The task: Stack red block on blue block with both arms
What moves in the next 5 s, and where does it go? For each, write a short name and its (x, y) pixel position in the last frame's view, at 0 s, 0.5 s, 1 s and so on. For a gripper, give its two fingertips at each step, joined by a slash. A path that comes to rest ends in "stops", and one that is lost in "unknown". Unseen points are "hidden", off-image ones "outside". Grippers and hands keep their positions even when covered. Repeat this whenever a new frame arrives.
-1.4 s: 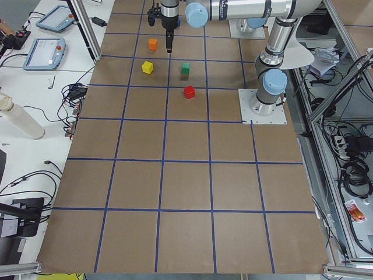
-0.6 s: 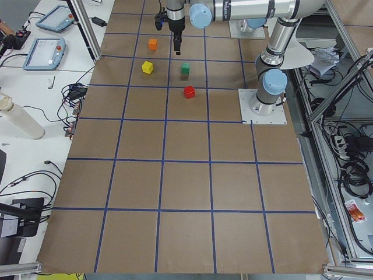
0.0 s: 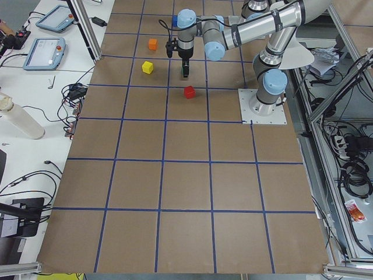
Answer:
red block: (189, 92) (189, 92) (189, 92) (189, 92) (189, 92) (187, 87) (181, 71) (172, 52) (168, 51) (168, 55) (168, 58)
robot's left gripper: (185, 77)/(185, 65) (195, 90)/(191, 79) (197, 94)/(193, 84) (196, 94)/(192, 85) (193, 95)/(190, 86) (191, 93)/(189, 86) (183, 75)/(183, 68) (172, 55)/(174, 49) (168, 56)/(170, 51) (168, 60)/(170, 55) (165, 55)/(168, 46)

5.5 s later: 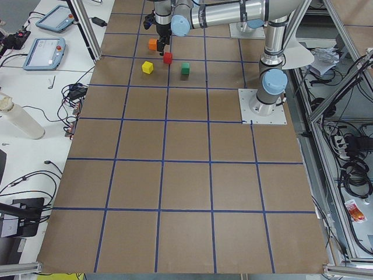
robot's right gripper: outside outside (170, 2)/outside (161, 23)/(163, 15) (161, 42)/(163, 34) (162, 53)/(165, 45) (164, 58)/(166, 50) (165, 61)/(168, 54) (167, 62)/(169, 57) (166, 56)/(167, 51) (161, 32)/(163, 27)

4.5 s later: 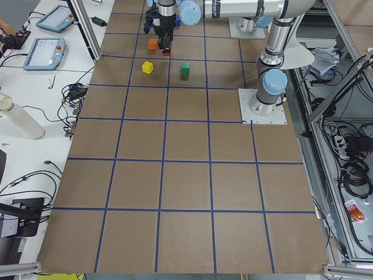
red block: (167, 51) hidden hidden hidden hidden hidden hidden hidden (176, 15) stops
robot's right gripper: (165, 55)/(167, 50) (161, 30)/(163, 25) (164, 11)/(165, 6) (170, 6)/(169, 2) (172, 10)/(171, 6) (174, 16)/(173, 12) (176, 18)/(175, 14) (177, 18)/(175, 14) (176, 18)/(175, 14) (176, 18)/(175, 14) (175, 17)/(174, 11)

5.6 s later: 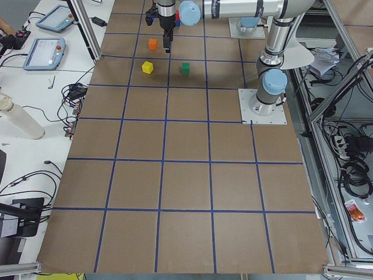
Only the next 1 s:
robot's right gripper: (173, 2)/outside outside outside

